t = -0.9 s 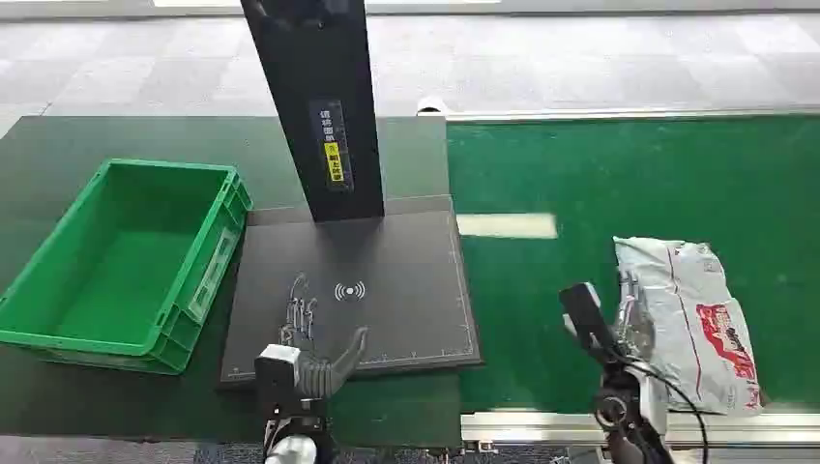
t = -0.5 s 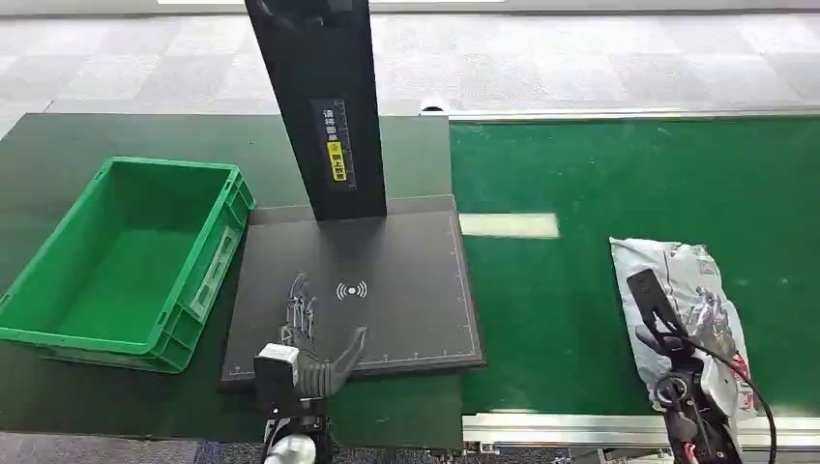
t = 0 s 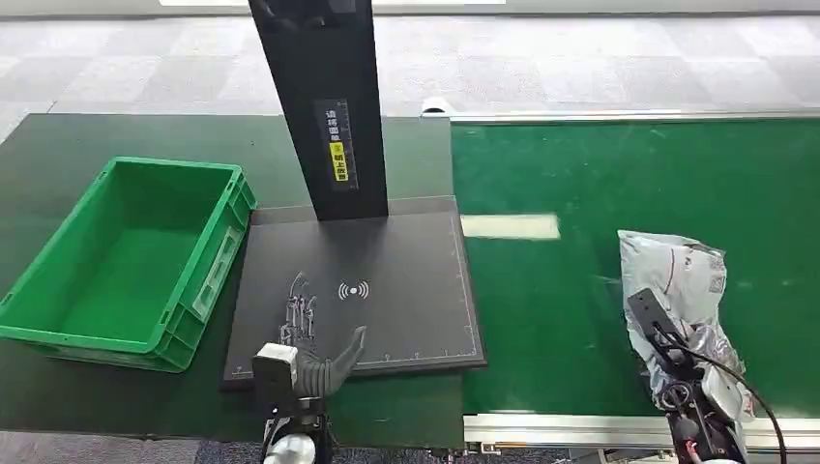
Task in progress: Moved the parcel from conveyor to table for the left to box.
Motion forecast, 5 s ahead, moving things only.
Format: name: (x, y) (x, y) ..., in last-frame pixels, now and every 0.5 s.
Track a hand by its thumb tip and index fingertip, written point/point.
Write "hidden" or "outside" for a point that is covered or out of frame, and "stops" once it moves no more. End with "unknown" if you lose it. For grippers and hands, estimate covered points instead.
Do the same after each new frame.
grey plastic parcel with red print: (679, 320) (647, 287) (587, 254) (441, 242) (396, 242) (406, 274) (410, 282) (411, 282) (413, 282) (379, 271) (346, 260)
left robot hand: (361, 328)/(302, 273) (344, 341)/(282, 291) (331, 346)/(266, 299) (324, 327)/(255, 287) (334, 311)/(268, 270) (340, 308)/(274, 267) (374, 321)/(338, 274) (417, 338)/(417, 282) (459, 355)/(497, 291) (436, 324)/(459, 276) (413, 294)/(422, 261)
right robot hand: (646, 349)/(696, 327) (610, 334)/(664, 300) (556, 322)/(608, 273) (444, 324)/(477, 258) (407, 321)/(436, 255) (423, 313)/(458, 231) (499, 310)/(564, 242) (590, 309)/(690, 263) (680, 308)/(816, 283) (675, 297)/(810, 270) (670, 286)/(805, 256)

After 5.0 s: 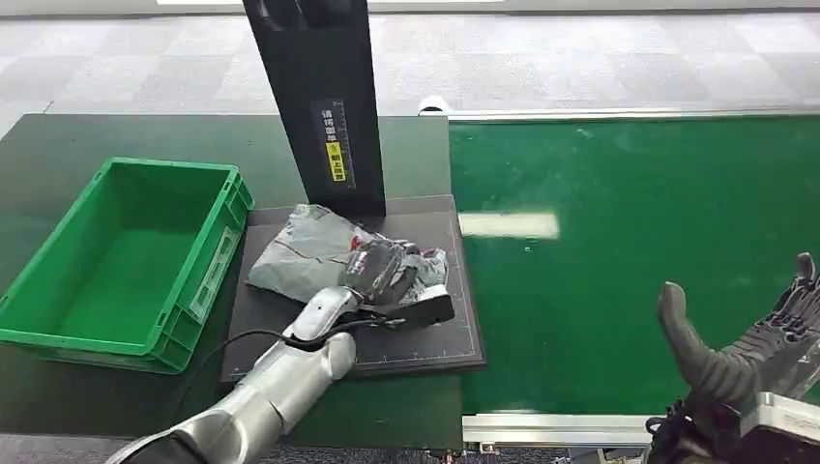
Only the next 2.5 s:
grey plastic parcel with red print: (346, 260) (51, 177) (79, 147) (103, 176) (126, 204) (150, 232)
left robot hand: (413, 294)/(422, 261) (113, 231)/(54, 186) (141, 181)/(61, 138) (137, 169)/(65, 144) (133, 157)/(68, 150) (129, 145)/(72, 156)
right robot hand: (670, 286)/(805, 256) (689, 290)/(817, 276) (689, 308)/(816, 294) (679, 308)/(815, 287) (670, 308)/(814, 280) (660, 309)/(812, 273)

